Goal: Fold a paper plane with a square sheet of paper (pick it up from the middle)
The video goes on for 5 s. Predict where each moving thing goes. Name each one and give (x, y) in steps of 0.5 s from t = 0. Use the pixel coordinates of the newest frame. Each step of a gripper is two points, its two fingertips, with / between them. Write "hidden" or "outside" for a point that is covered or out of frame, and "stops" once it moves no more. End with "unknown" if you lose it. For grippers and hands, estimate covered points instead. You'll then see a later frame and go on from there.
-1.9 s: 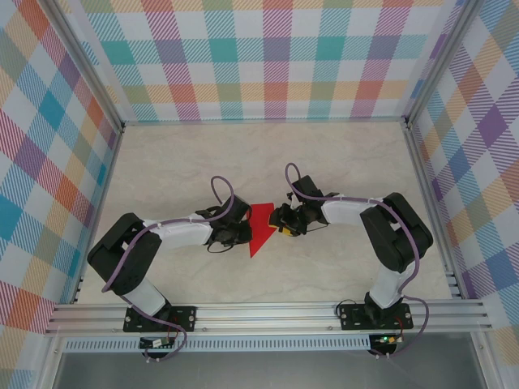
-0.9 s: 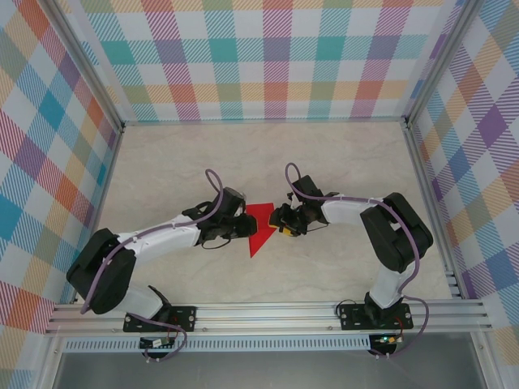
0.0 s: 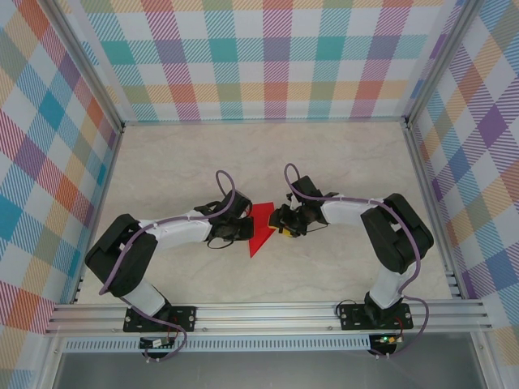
red folded paper: (259, 224) (259, 224) (260, 215) (261, 206) (262, 204) (261, 211) (261, 215) (262, 217) (264, 219) (268, 222) (272, 224)
robot's left gripper: (249, 232)/(250, 232) (248, 232)/(249, 232) (237, 229)/(244, 229) (221, 216)/(239, 215) (221, 214)/(245, 216) (225, 221)/(249, 230) (240, 223)/(254, 232) (248, 227)/(255, 232) (252, 230)/(252, 231) (257, 234)/(257, 234) (257, 233)/(259, 235)
robot's right gripper: (270, 227)/(279, 232) (266, 227)/(272, 230) (267, 228)/(267, 228) (272, 215)/(272, 215) (264, 200)/(264, 200) (264, 213)/(265, 214) (262, 220)/(263, 221) (261, 218)/(262, 220) (261, 210)/(272, 220) (268, 207)/(278, 218) (277, 216)/(277, 216)

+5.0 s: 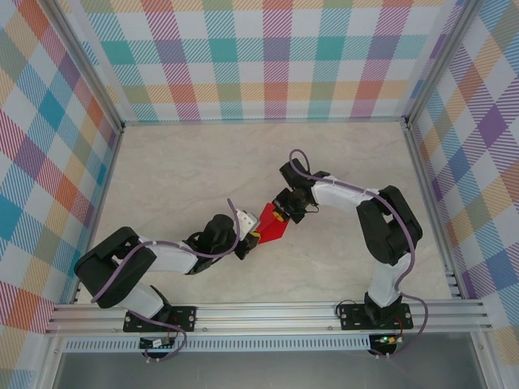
robot's right gripper: (277, 216)/(278, 216) (278, 215)/(280, 217) (281, 212)/(296, 223) (271, 220)/(283, 227) stops

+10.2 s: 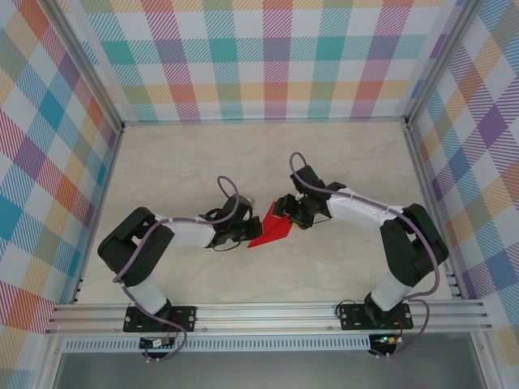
robot's right gripper: (276, 215)/(290, 222) (271, 222)/(274, 224) (269, 223)/(271, 224) (270, 225)/(272, 226) (269, 225)/(271, 226) (269, 225)/(271, 226) (269, 224)/(271, 225) (267, 224)/(269, 225) (266, 227)/(268, 227) (276, 220)/(278, 221) (287, 213)/(289, 214)

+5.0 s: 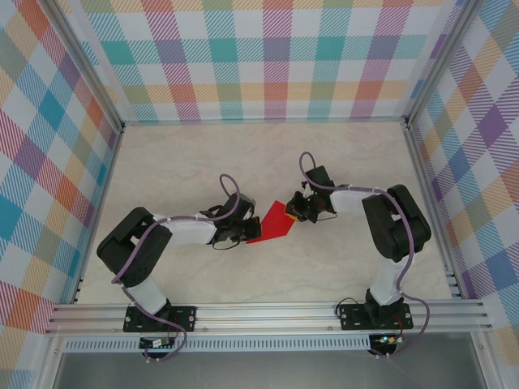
robot's left gripper: (258, 232)/(258, 232) (258, 232)/(258, 232) (258, 232)/(258, 232) (259, 232)/(262, 231) (259, 233)/(262, 233) (255, 235)/(258, 235) (255, 236)/(257, 235) (254, 235)/(256, 234) (250, 236)/(252, 236) (247, 240)/(247, 240) (242, 240)/(243, 240)
robot's right gripper: (287, 213)/(289, 214) (290, 203)/(292, 204) (269, 225)/(270, 225) stops

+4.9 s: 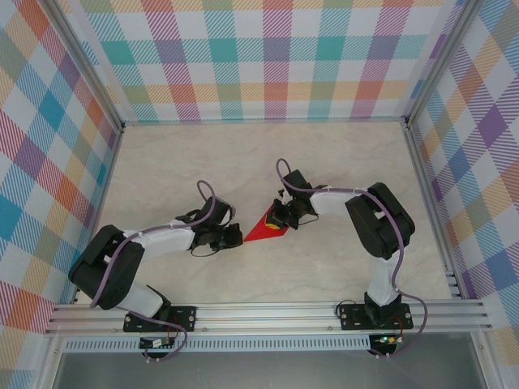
robot's left gripper: (240, 241)/(240, 241) (249, 235)/(249, 235) (248, 236)/(248, 236) (248, 236)/(248, 236) (248, 236)/(248, 236) (247, 236)/(247, 236) (247, 236)/(247, 236) (247, 236)/(247, 236) (247, 236)/(247, 236) (247, 236)/(247, 236) (236, 228)/(247, 225)
robot's right gripper: (268, 225)/(268, 225) (268, 225)/(268, 225) (268, 224)/(268, 225) (258, 227)/(258, 227) (256, 231)/(257, 231) (267, 222)/(268, 222) (296, 208)/(296, 208) (261, 224)/(261, 224) (262, 225)/(263, 226) (301, 210)/(302, 211) (287, 213)/(297, 219)

